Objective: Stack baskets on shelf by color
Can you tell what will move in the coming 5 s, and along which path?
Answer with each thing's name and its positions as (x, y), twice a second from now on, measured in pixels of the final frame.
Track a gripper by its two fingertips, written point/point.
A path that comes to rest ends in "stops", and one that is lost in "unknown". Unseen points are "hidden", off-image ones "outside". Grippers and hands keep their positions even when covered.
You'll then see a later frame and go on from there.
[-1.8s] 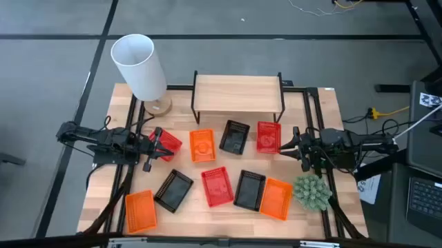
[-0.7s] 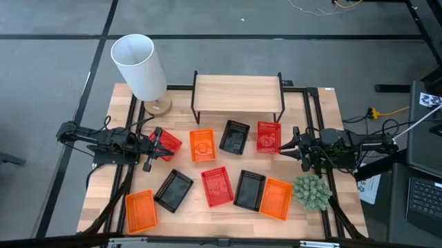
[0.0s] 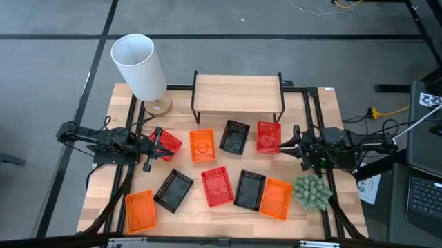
red plastic basket: (269, 138) (269, 138) (269, 138) (269, 138) (269, 138) (269, 138) (269, 138) (269, 138) (269, 138) (263, 137) (257, 135)
robot's left gripper: (174, 154)/(174, 154) (174, 154)/(174, 154) (174, 154)/(174, 154) (171, 149)/(171, 149) (161, 136)/(161, 136) (163, 138)/(163, 138) (164, 138)/(164, 138) (164, 138)/(164, 138) (164, 138)/(164, 138) (165, 138)/(165, 138) (168, 141)/(168, 141)
robot's right gripper: (280, 150)/(279, 146) (287, 141)/(286, 136) (317, 156)/(313, 150) (330, 152)/(326, 147) (288, 143)/(286, 138) (273, 157)/(272, 152) (266, 151)/(266, 146) (266, 155)/(267, 149) (268, 157)/(269, 148) (269, 155)/(269, 154) (264, 158)/(264, 158)

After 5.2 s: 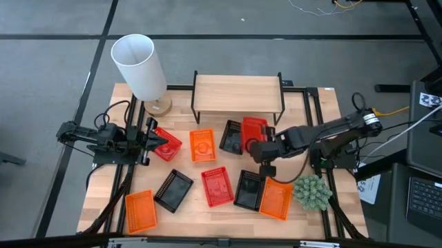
red plastic basket: (254, 135) (259, 119) (263, 104) (268, 88) stops
robot's left gripper: (168, 141)/(168, 141) (168, 141)/(168, 141) (168, 141)/(168, 141) (168, 141)/(168, 141) (168, 141)/(168, 141) (168, 141)/(168, 141) (168, 141)/(168, 141) (169, 149)/(169, 149) (175, 162)/(175, 162) (181, 158)/(181, 158) (176, 154)/(176, 154)
robot's right gripper: (257, 151)/(257, 151) (260, 114)/(260, 114) (266, 102)/(266, 102) (270, 104)/(270, 104) (269, 107)/(269, 103) (268, 105)/(269, 99) (279, 125)/(280, 119) (296, 153)/(296, 147) (288, 162)/(289, 157) (264, 153)/(264, 147) (240, 154)/(241, 147)

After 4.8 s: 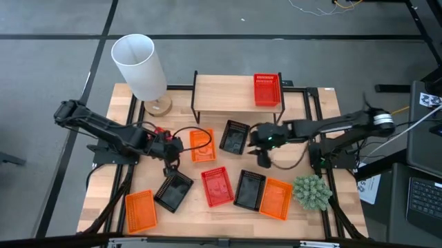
black plastic basket: (234, 137) (234, 137) (233, 139) (227, 132) (224, 106) (232, 88) (236, 90) stops
robot's left gripper: (181, 156)/(181, 156) (172, 145)/(172, 145) (175, 149)/(175, 149) stops
robot's right gripper: (247, 154)/(247, 147) (234, 156)/(234, 149) (233, 156)/(233, 154) (230, 156)/(230, 156) (231, 123)/(231, 123) (237, 104)/(237, 104) (239, 105)/(239, 105) (241, 107)/(241, 106) (242, 107)/(242, 101) (244, 111)/(245, 105) (275, 153)/(274, 147)

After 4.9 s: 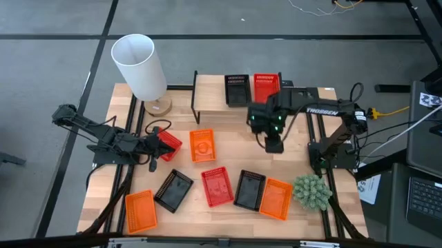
orange plastic basket: (202, 145) (202, 145) (202, 145) (202, 143) (202, 132) (202, 122) (206, 95) (210, 73) (209, 85) (209, 88) (210, 90)
robot's right gripper: (270, 147)/(270, 141) (228, 164)/(227, 157) (208, 165)/(207, 159) (209, 163)/(208, 156) (210, 160)/(210, 160) (210, 154)/(210, 154) (208, 111)/(208, 111) (212, 92)/(212, 91) (215, 103)/(215, 103) (215, 105)/(215, 105) (216, 104)/(217, 100)

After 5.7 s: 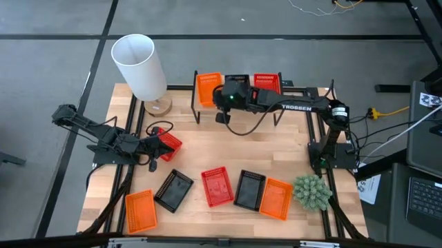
red plastic basket: (164, 144) (164, 144) (164, 144) (164, 144) (164, 144) (164, 144) (164, 144) (164, 144) (164, 144) (162, 145) (182, 148)
robot's left gripper: (175, 151)/(175, 151) (175, 151)/(175, 151) (175, 151)/(175, 151) (175, 151)/(175, 151) (175, 151)/(175, 151) (175, 151)/(175, 151) (178, 152)/(178, 152) (163, 154)/(164, 154) (164, 153)/(164, 153) (168, 146)/(168, 146) (197, 152)/(197, 152)
robot's right gripper: (215, 99)/(216, 95) (223, 95)/(225, 91) (220, 100)/(221, 96) (222, 98)/(224, 94) (217, 100)/(219, 96) (238, 153)/(237, 149) (268, 172)/(267, 168) (274, 168)/(273, 164) (281, 173)/(282, 169) (280, 178)/(280, 174) (279, 179)/(280, 174)

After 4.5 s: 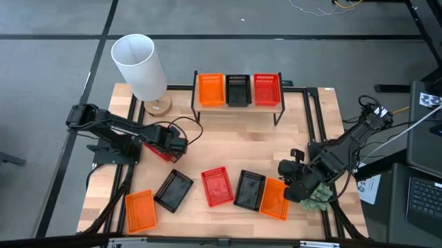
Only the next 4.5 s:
red plastic basket: (162, 145) (182, 148) (195, 150) (197, 151) stops
robot's left gripper: (168, 146)/(168, 146) (197, 152)/(197, 152) (219, 154)/(219, 154) (194, 151)/(194, 151) (177, 160)/(177, 161) (170, 155)/(170, 155) (167, 153)/(167, 153) (170, 154)/(170, 154) (174, 156)/(174, 156) (174, 156)/(174, 156)
robot's right gripper: (280, 178)/(280, 174) (279, 179)/(280, 174) (277, 180)/(278, 176) (269, 165)/(270, 161) (236, 166)/(235, 162) (216, 164)/(215, 160) (214, 163)/(212, 160) stops

